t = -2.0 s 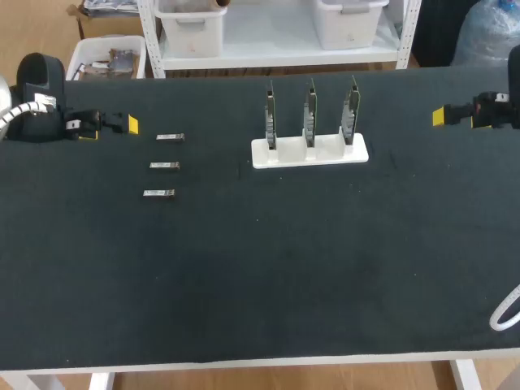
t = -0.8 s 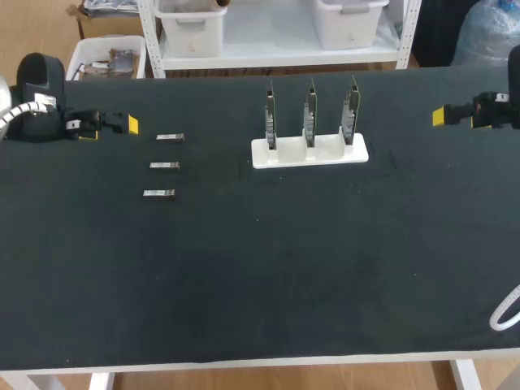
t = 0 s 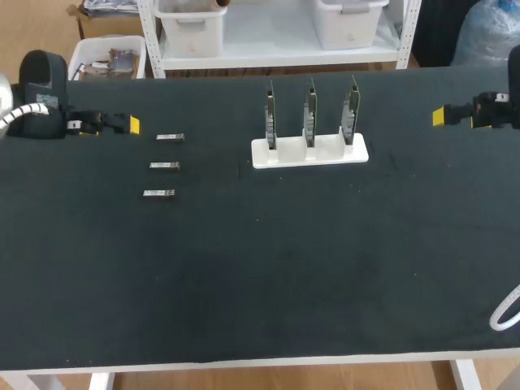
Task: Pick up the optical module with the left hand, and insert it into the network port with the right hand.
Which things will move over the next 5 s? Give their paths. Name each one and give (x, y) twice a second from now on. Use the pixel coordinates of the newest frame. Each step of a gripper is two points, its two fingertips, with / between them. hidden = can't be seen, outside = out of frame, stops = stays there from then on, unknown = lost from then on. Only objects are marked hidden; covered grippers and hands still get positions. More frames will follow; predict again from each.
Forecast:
robot's left gripper: (96, 129)/(135, 129) (105, 124)/(142, 132) (112, 131)/(147, 135) (112, 129)/(146, 135) (142, 137)/(171, 148) (132, 132)/(162, 142) (133, 130)/(162, 142) (152, 136)/(171, 157) (148, 138)/(169, 149) stops

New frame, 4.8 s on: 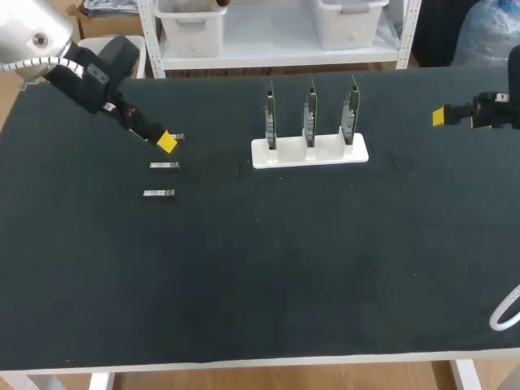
robot's left gripper: (148, 136)/(170, 148) (148, 135)/(170, 146) (144, 125)/(165, 149) (135, 144)/(155, 171) (137, 146)/(156, 172) (140, 145)/(154, 177) (144, 160)/(156, 191) (151, 159)/(164, 189) stops

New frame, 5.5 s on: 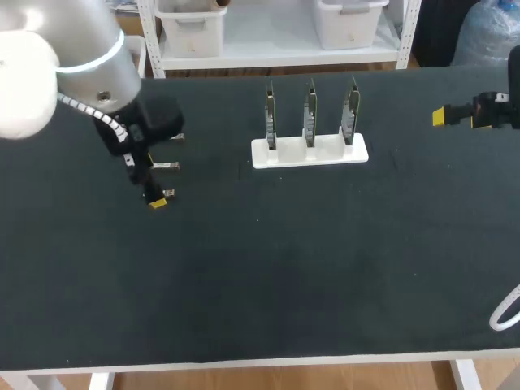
robot's left gripper: (148, 169)/(159, 203) (143, 166)/(153, 201) (141, 168)/(151, 203) (147, 163)/(153, 200) (145, 172)/(148, 209) (146, 174)/(149, 210) (150, 175)/(151, 211) (148, 178)/(147, 213) (148, 172)/(149, 207) stops

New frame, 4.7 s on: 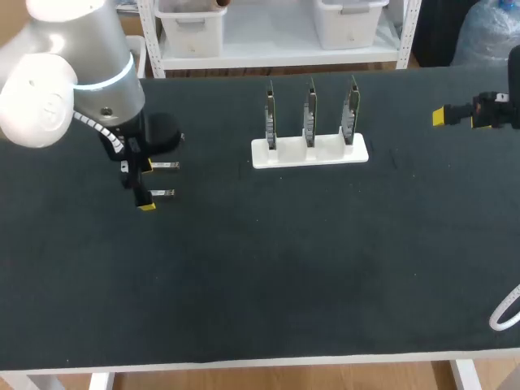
silver optical module: (159, 193) (159, 193) (159, 193) (159, 193) (159, 193) (159, 193) (159, 193) (161, 191) (165, 184) (166, 171) (168, 157)
robot's left gripper: (147, 172)/(149, 206) (148, 174)/(149, 209) (148, 178)/(147, 212) (144, 178)/(145, 211) (146, 175)/(146, 209) (148, 177)/(148, 210) (148, 180)/(148, 207) (147, 194)/(147, 199) (154, 190)/(154, 194) (156, 175)/(156, 180) (157, 161)/(158, 167)

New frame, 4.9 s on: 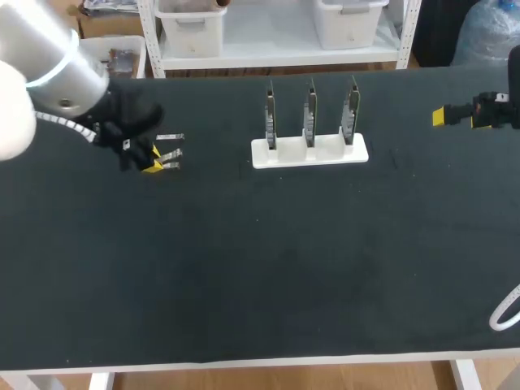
silver optical module: (169, 157) (164, 157) (166, 157) (177, 129) (179, 108) (181, 113) (177, 116) (182, 106) (195, 80) (201, 72) (201, 72)
robot's left gripper: (157, 163)/(157, 168) (154, 163)/(154, 168) (157, 164)/(157, 169) (171, 136)/(170, 143) (176, 115)/(176, 122) (178, 117)/(178, 124) (174, 122)/(174, 129) (179, 114)/(179, 120) (194, 81)/(194, 88) (200, 77)/(200, 84) (200, 77)/(201, 84)

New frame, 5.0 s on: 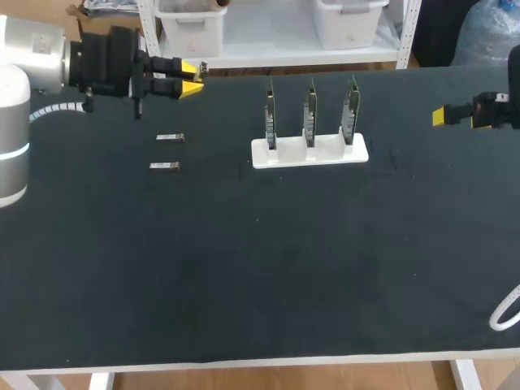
silver optical module: (201, 72) (204, 73) (233, 69) (255, 66) (262, 55) (275, 57) (289, 59) (288, 60) (287, 54) (285, 60) (284, 62)
robot's left gripper: (200, 77)/(201, 84) (204, 79)/(205, 86) (234, 78)/(235, 85) (257, 74)/(258, 80) (264, 66)/(264, 72) (276, 63)/(276, 69) (291, 70)/(291, 76) (290, 70)/(291, 76) (288, 67)/(288, 72) (281, 74)/(281, 79) (285, 73)/(286, 79)

